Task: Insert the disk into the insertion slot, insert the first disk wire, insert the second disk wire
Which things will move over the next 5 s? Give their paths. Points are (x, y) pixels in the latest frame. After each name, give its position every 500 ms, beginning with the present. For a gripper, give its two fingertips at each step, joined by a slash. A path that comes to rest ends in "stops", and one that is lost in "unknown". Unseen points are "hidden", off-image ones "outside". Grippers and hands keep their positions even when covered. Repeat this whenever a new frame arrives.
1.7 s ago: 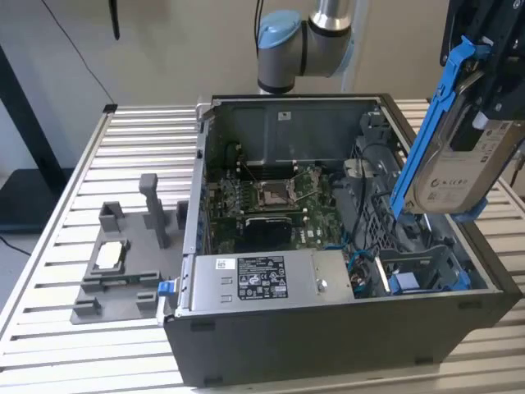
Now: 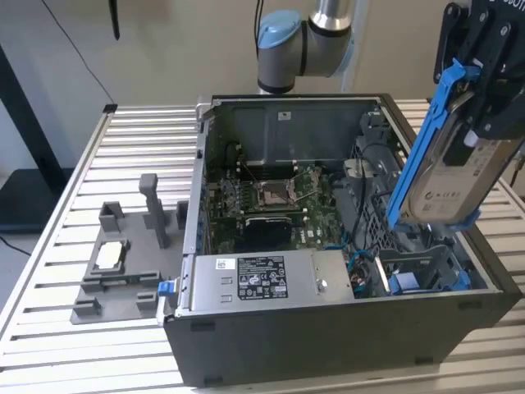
hard disk in blue caddy: (459, 154) (457, 159) (455, 164) (453, 168) (452, 173) (450, 178) (448, 184) (446, 190) (443, 196) (441, 201) (440, 206)
black two-finger gripper: (449, 153)/(454, 165) (447, 157)/(452, 169) (445, 161)/(450, 173) (444, 166)/(449, 178) (443, 171)/(448, 183) (442, 175)/(447, 188) (440, 180)/(445, 193) (438, 186)/(443, 198) (435, 192)/(440, 204) (434, 197)/(439, 210) (433, 202)/(438, 214)

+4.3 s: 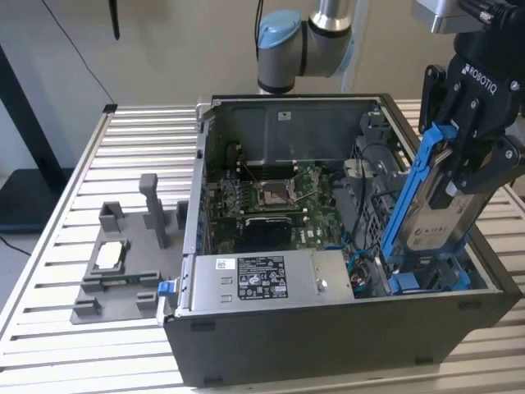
hard disk in blue caddy: (441, 199) (440, 204) (440, 208) (441, 212) (441, 214) (439, 216) (438, 217) (436, 217) (433, 217) (432, 215) (434, 209)
black two-finger gripper: (434, 195)/(439, 208) (433, 200)/(438, 212) (433, 204)/(438, 216) (433, 208)/(438, 220) (433, 211)/(438, 223) (432, 213)/(437, 225) (430, 214)/(435, 226) (428, 214)/(433, 227) (427, 215)/(431, 227) (426, 215)/(430, 227) (430, 208)/(434, 221)

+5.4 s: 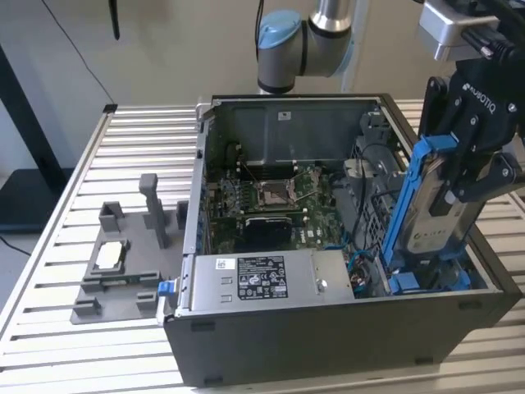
hard disk in blue caddy: (436, 204) (438, 207) (439, 209) (440, 212) (441, 214) (439, 220) (437, 225) (434, 230) (433, 232) (433, 233) (424, 255)
black two-finger gripper: (433, 203)/(438, 215) (434, 205)/(439, 217) (435, 208)/(440, 220) (436, 210)/(441, 222) (437, 213)/(442, 225) (434, 217)/(439, 230) (431, 222)/(436, 234) (428, 226)/(433, 239) (427, 228)/(432, 240) (427, 229)/(432, 241) (423, 224)/(432, 243)

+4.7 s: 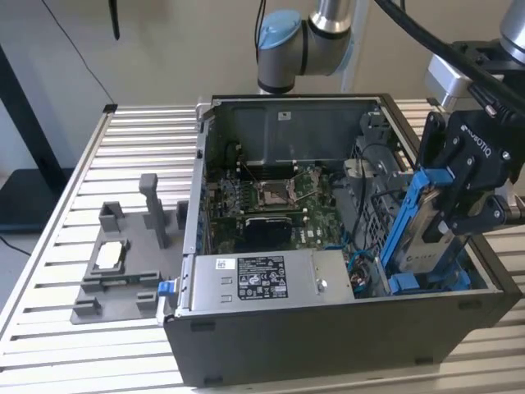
hard disk in blue caddy: (432, 233) (418, 269) (413, 283) stops
black two-finger gripper: (427, 229)/(431, 241) (420, 221)/(432, 244) (418, 218)/(432, 245) (418, 218)/(432, 245) (418, 218)/(432, 245) (419, 212)/(432, 239) (417, 204)/(430, 230) (413, 195)/(427, 219) (411, 192)/(424, 216) (410, 189)/(421, 213) (408, 186)/(419, 210)

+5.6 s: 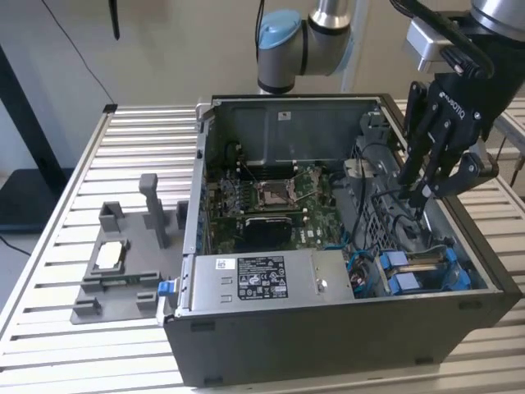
black two-finger gripper: (405, 183)/(416, 206) (405, 183)/(416, 206) (407, 190)/(413, 204) (409, 197)/(411, 201) (408, 197)/(410, 201) (408, 197)/(410, 201) (408, 197)/(410, 201) (408, 198)/(411, 202) (409, 200)/(412, 204) (411, 205)/(413, 209) (412, 210)/(414, 214)

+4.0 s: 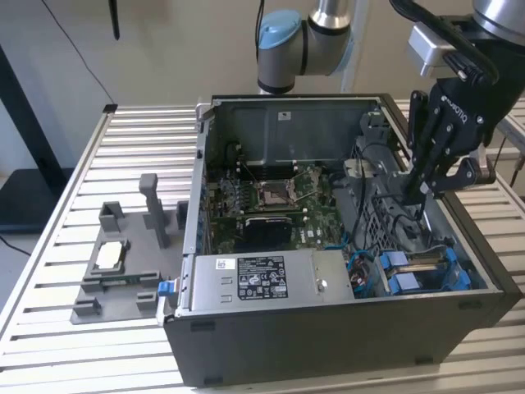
black disk cable: (390, 200) (392, 202) (393, 204) (395, 206) (397, 208) (398, 209) (400, 211) (403, 212) (405, 213) (407, 213) (409, 214)
black two-finger gripper: (409, 200)/(412, 204) (411, 205)/(413, 209) (412, 210)/(414, 214) (415, 215)/(417, 219) (418, 220)/(420, 224) (420, 224)/(423, 228) (423, 229)/(426, 233) (427, 232)/(429, 236) (429, 234)/(432, 238) (431, 236)/(434, 240) (431, 239)/(433, 243)

